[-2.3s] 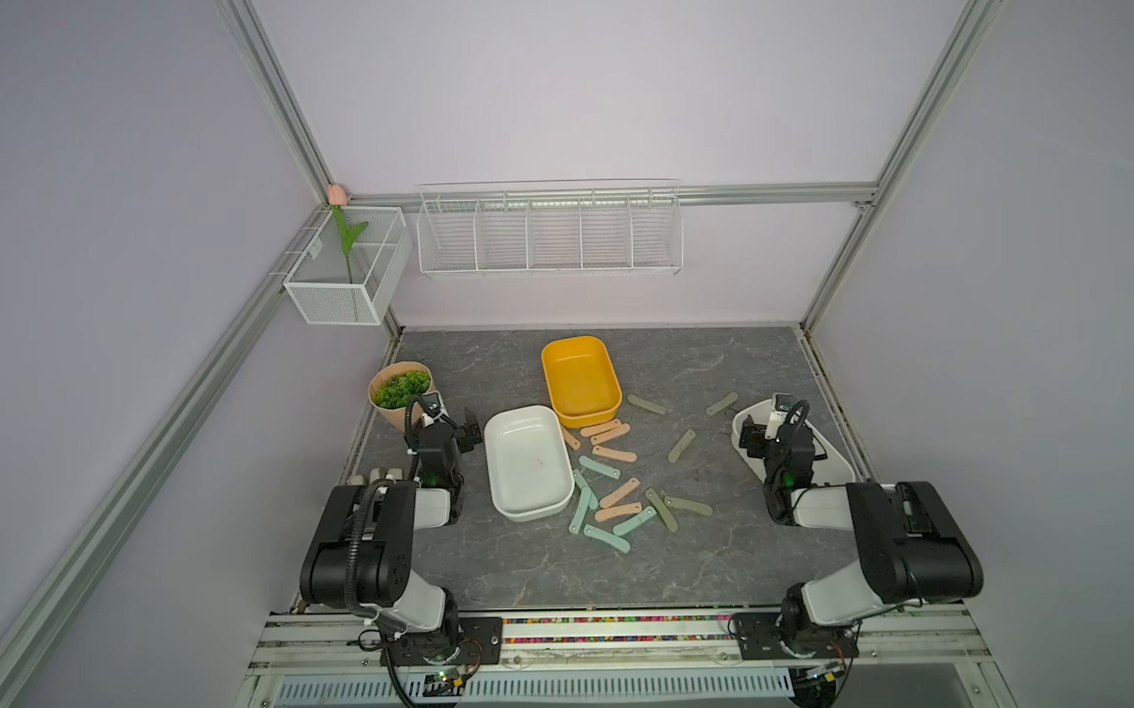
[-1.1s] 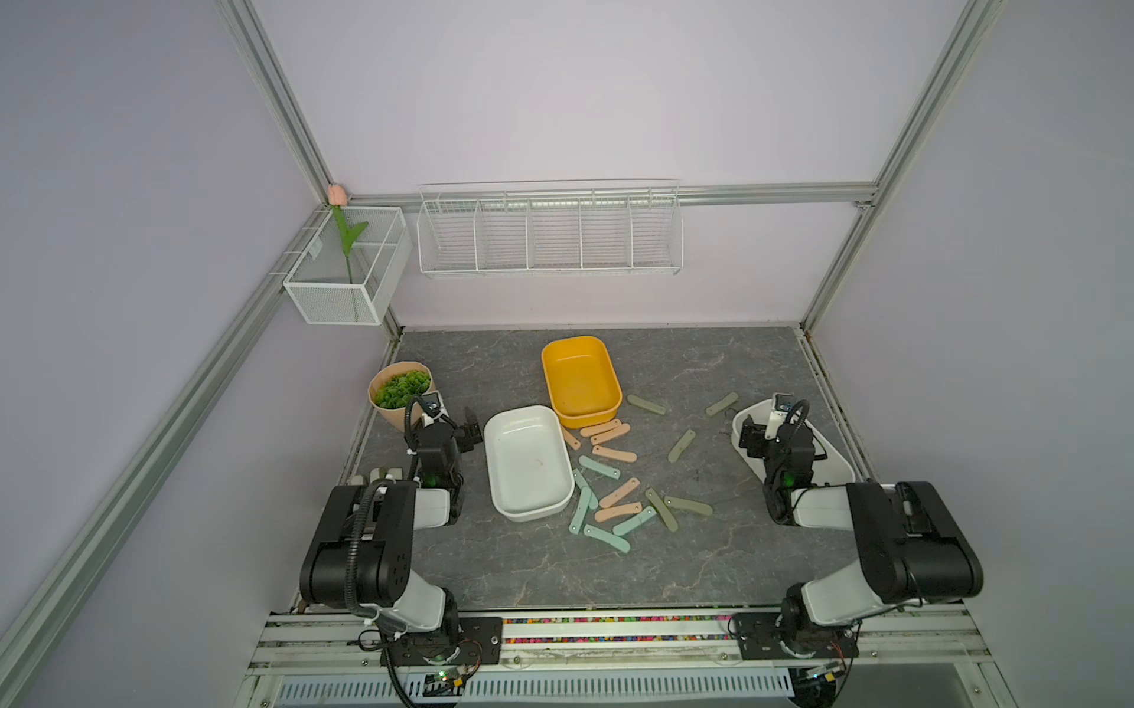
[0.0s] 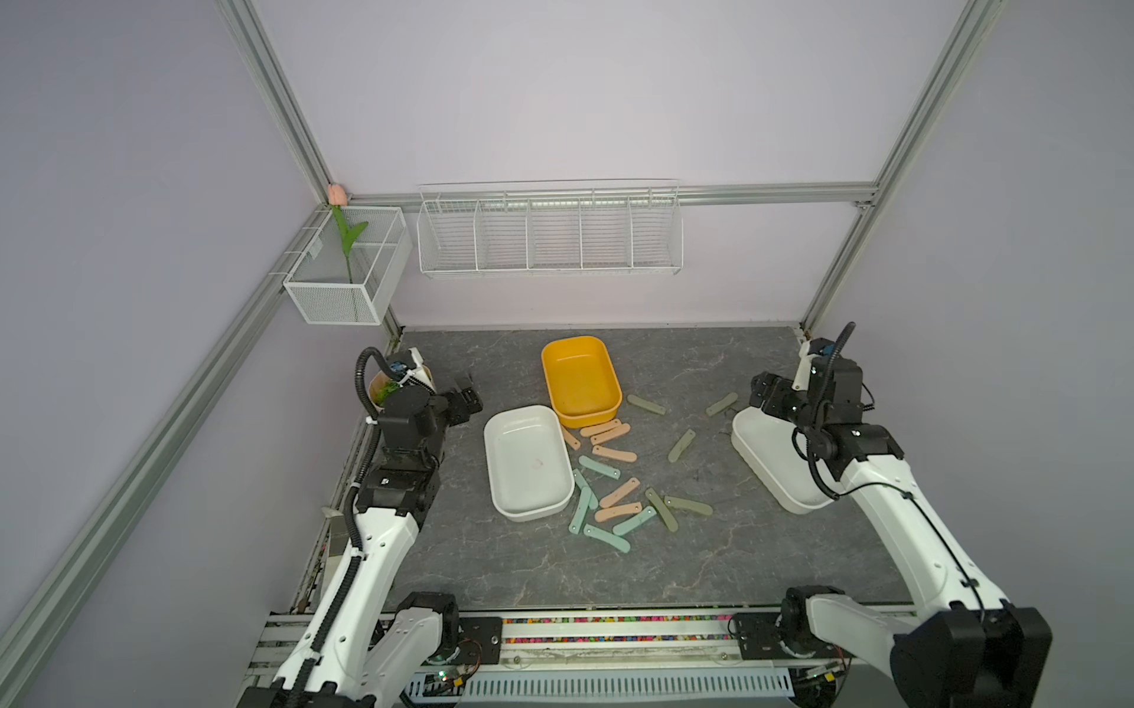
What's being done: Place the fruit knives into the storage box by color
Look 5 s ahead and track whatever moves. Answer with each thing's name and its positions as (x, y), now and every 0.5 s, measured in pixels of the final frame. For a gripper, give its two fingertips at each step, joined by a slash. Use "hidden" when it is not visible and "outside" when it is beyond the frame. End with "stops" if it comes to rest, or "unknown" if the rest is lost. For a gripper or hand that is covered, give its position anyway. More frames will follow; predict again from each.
white storage box: (792, 457) (792, 457) (796, 457) (788, 449) (781, 442) stops
robot's left gripper: (417, 386)/(468, 371) (475, 416)/(523, 408) (482, 416)/(530, 409) (490, 415)/(536, 408) (491, 418)/(538, 411) (500, 421)/(545, 415) (509, 426)/(554, 420) stops
robot's right gripper: (754, 380)/(792, 393) (727, 418)/(759, 437) (713, 400)/(741, 420) (712, 368)/(736, 389) (694, 391)/(724, 407) (675, 443)/(714, 452) (671, 444)/(704, 451) (668, 440)/(696, 445) (663, 438)/(689, 443) (654, 438)/(681, 440) (659, 446)/(690, 446)

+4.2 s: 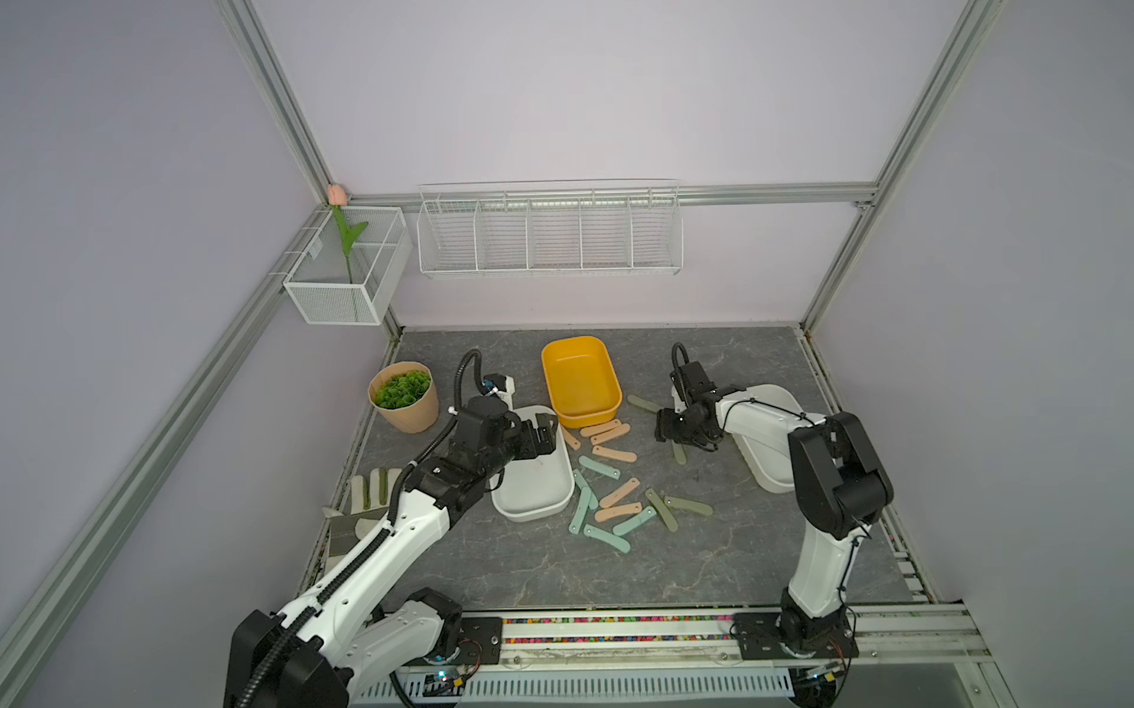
robot's left gripper: (512, 425)/(556, 420) (513, 425)/(557, 420) (514, 424)/(558, 419) (514, 424)/(558, 419) (514, 424)/(558, 419) (515, 423)/(559, 418) (515, 423)/(559, 418) (516, 424)/(559, 418) (520, 422)/(563, 416) (531, 406)/(574, 402) (554, 395)/(597, 393)
robot's right gripper: (655, 435)/(681, 439) (659, 441)/(690, 442) (656, 449)/(687, 449) (653, 456)/(681, 453) (654, 444)/(682, 442) (657, 452)/(683, 449) (659, 454)/(676, 452) (668, 454)/(677, 453) (674, 443)/(683, 443) (724, 407)/(733, 411) (756, 423)/(764, 429)

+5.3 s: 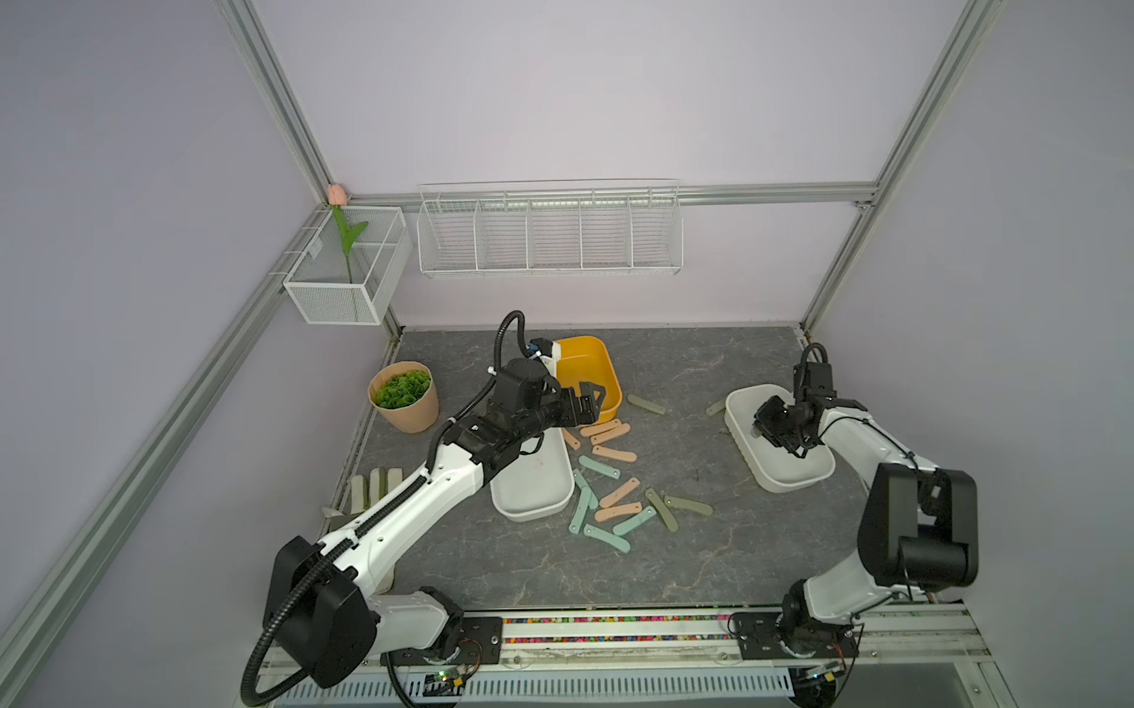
robot's left gripper: (561, 393)/(604, 392) (571, 387)/(613, 386) (575, 386)/(617, 385) (578, 386)/(620, 385) (582, 388)/(624, 388) (584, 389)/(626, 389) (582, 390)/(624, 390) (547, 411)/(592, 409) (531, 410)/(576, 406) stops
robot's right gripper: (755, 424)/(761, 431) (747, 417)/(752, 424) (743, 408)/(751, 420) (742, 406)/(752, 421) (748, 402)/(760, 420) (745, 399)/(756, 416) (749, 388)/(761, 405) (683, 382)/(711, 393) (645, 394)/(675, 398) (634, 400)/(661, 402) (633, 411)/(657, 412)

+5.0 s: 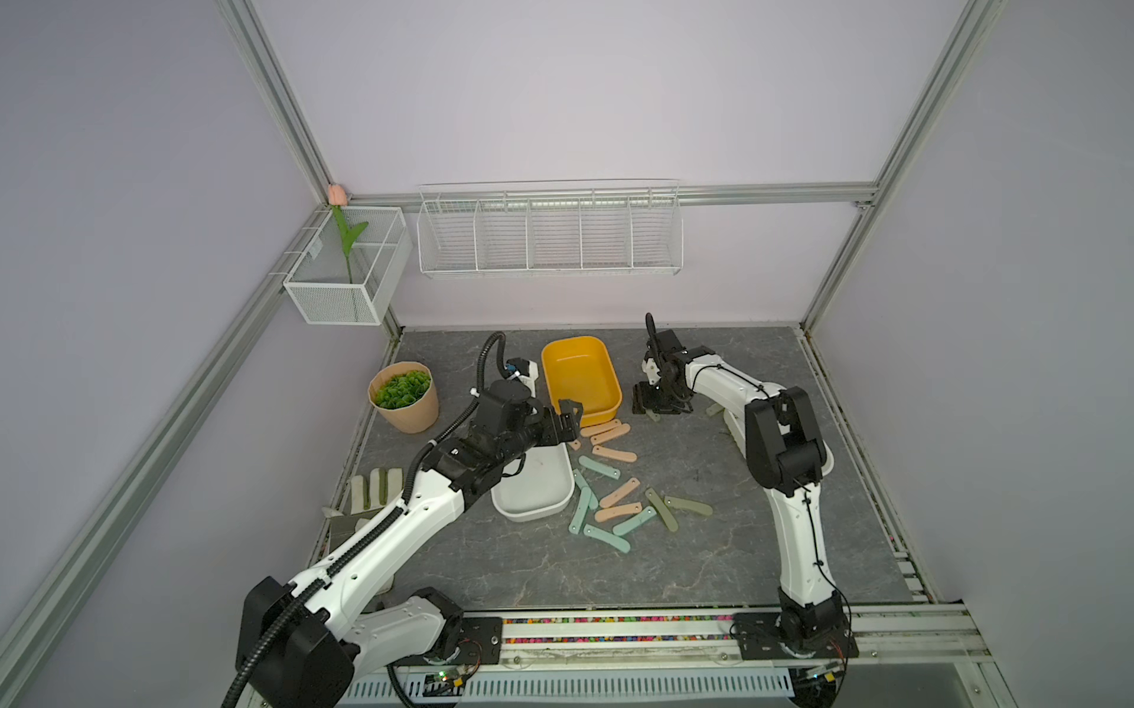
olive green fruit knife: (649, 409) (648, 408) (647, 407) (647, 407) (652, 409) (700, 418) (748, 427) (767, 432) (763, 429) (759, 425) (756, 423)
robot's left gripper: (537, 412)/(581, 407) (538, 411)/(582, 407) (539, 413)/(583, 408) (541, 414)/(585, 410) (543, 413)/(586, 409) (566, 401)/(609, 399) (615, 388)/(658, 389) (656, 389)/(700, 393) stops
robot's right gripper: (633, 411)/(657, 412) (635, 409)/(655, 406) (640, 406)/(655, 403) (640, 406)/(650, 405) (645, 407)/(655, 406) (677, 382)/(686, 385) (753, 410)/(762, 417) (768, 427)/(774, 436) (762, 422)/(768, 431) (756, 418)/(764, 435) (747, 410)/(758, 431)

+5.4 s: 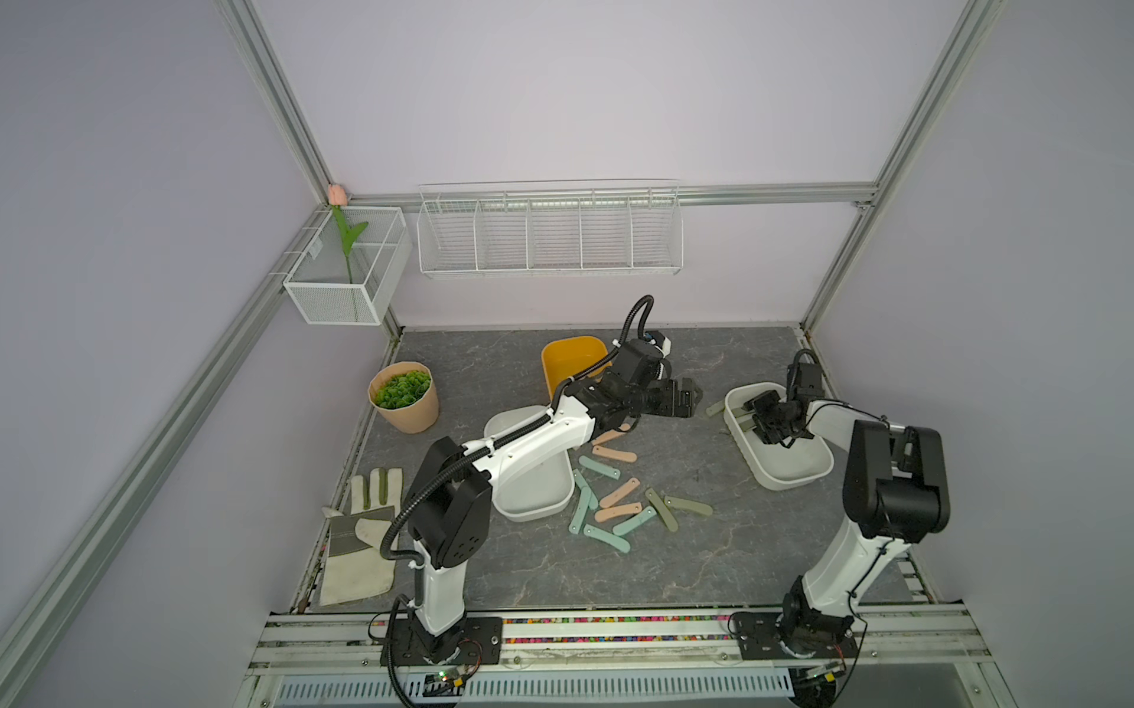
robot's left gripper: (660, 392)/(704, 396) (649, 398)/(693, 402) (607, 409)/(653, 413) (595, 413)/(642, 417) (592, 412)/(638, 416) (575, 397)/(621, 398) (581, 392)/(626, 394) (585, 391)/(629, 394) (585, 390)/(629, 393) (584, 395)/(628, 397) (581, 403)/(624, 403)
robot's right gripper: (743, 408)/(753, 429) (749, 394)/(762, 415) (709, 407)/(730, 423) (710, 409)/(733, 424) (716, 402)/(740, 416) (700, 399)/(724, 412) (700, 398)/(723, 411) (701, 400)/(722, 411) (703, 402)/(721, 412) (704, 407)/(714, 413) (674, 434)/(686, 438)

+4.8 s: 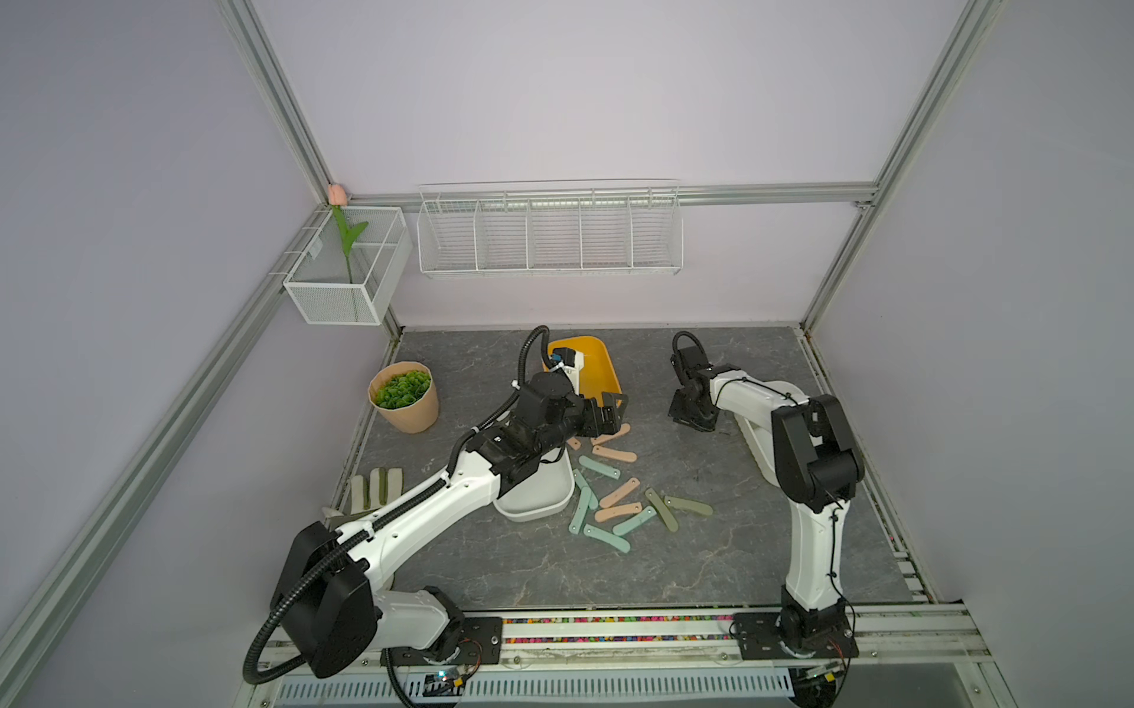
olive green fruit knife: hidden hidden (693, 409) (693, 409) (694, 409) (693, 402) (736, 397) (784, 434) stops
robot's left gripper: (583, 398)/(626, 399) (581, 403)/(623, 402) (582, 405)/(624, 404) (582, 406)/(625, 405) (583, 406)/(625, 405) (586, 401)/(628, 399) (618, 385)/(662, 385) (678, 395)/(723, 400) stops
robot's right gripper: (682, 420)/(693, 424) (673, 433)/(697, 441) (684, 397)/(707, 408) (683, 408)/(702, 415) (689, 411)/(699, 415) (683, 402)/(692, 406) (726, 383)/(734, 390) (781, 430)/(789, 440) (774, 437)/(780, 447) (767, 435)/(773, 446) (761, 423)/(773, 445)

